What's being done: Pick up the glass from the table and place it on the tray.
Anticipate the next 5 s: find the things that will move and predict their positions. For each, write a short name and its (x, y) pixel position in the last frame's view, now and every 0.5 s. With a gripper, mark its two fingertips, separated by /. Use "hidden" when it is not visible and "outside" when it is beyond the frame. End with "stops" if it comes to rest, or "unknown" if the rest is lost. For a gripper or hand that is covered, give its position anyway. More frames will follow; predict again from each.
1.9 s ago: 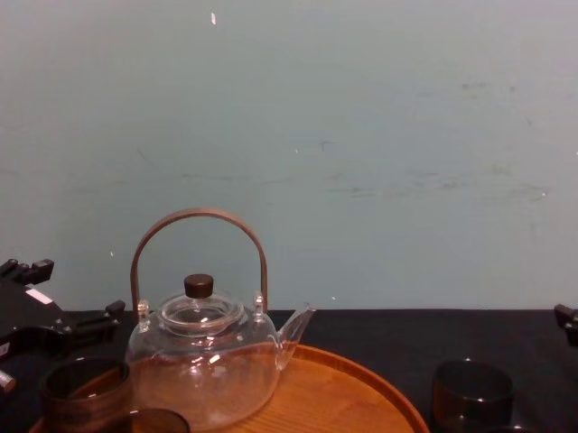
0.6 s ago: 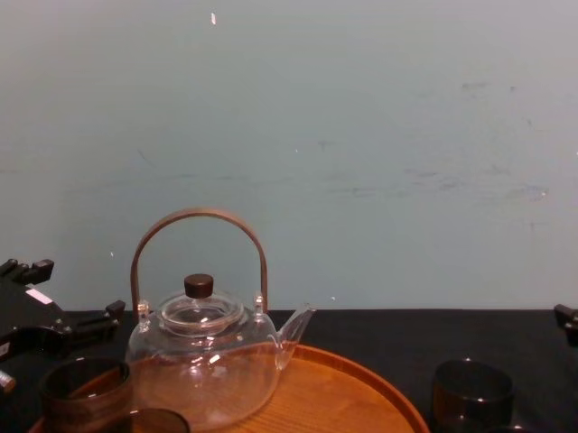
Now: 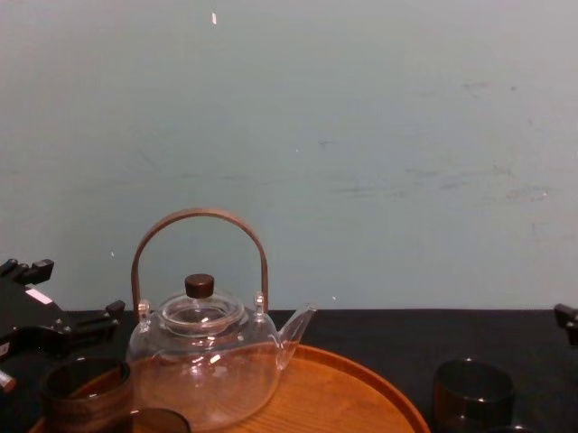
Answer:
right gripper: (557, 312)/(576, 275) (567, 322)/(576, 289) (546, 399)/(576, 356) outside outside outside outside outside outside outside outside

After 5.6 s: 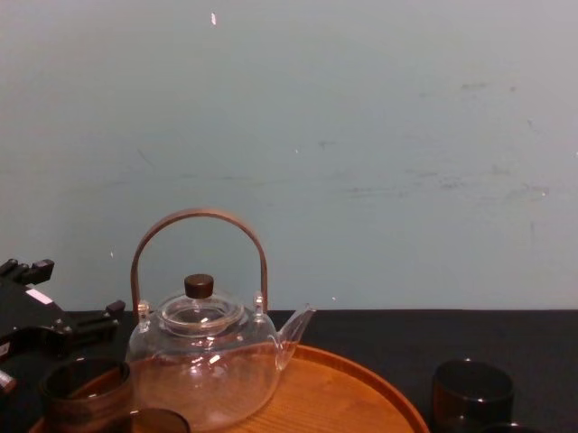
smoky brown glass: (508, 428) (473, 426) hidden hidden (309, 423) (307, 426) (306, 428) hidden hidden hidden hidden

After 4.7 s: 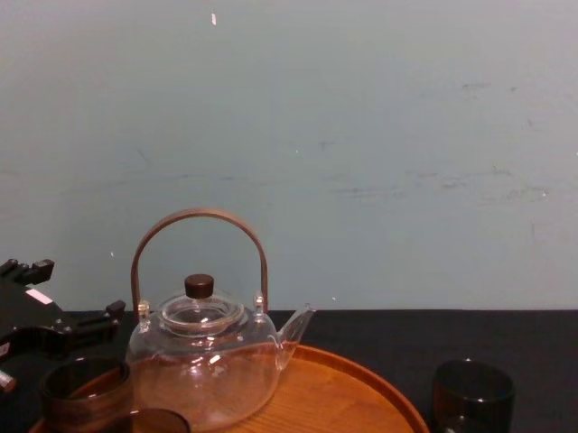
smoky brown glass: (473, 398) (473, 398) (473, 398) (470, 396) (468, 396) (469, 395) (469, 394) (466, 392) (462, 390) (445, 386) (408, 379)
right gripper: outside outside (488, 431)/(529, 424) (467, 431)/(515, 403) (458, 431)/(507, 400) (447, 427)/(495, 392) (434, 420)/(481, 382) (429, 416)/(475, 378) (426, 413)/(471, 376) (409, 409)/(453, 370) (370, 402)/(416, 360)

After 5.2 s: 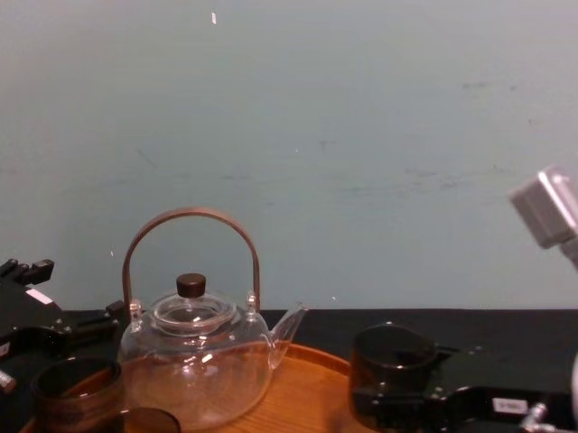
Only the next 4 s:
smoky brown glass: (393, 376) (374, 385) (355, 394) (336, 403) stops
right gripper: (355, 400)/(401, 355) (338, 411)/(383, 369) (322, 422)/(365, 382) (305, 431)/(348, 396) (304, 421)/(354, 368) (324, 402)/(374, 345) (409, 393)/(458, 344) (461, 393)/(510, 351) (474, 396)/(523, 356)

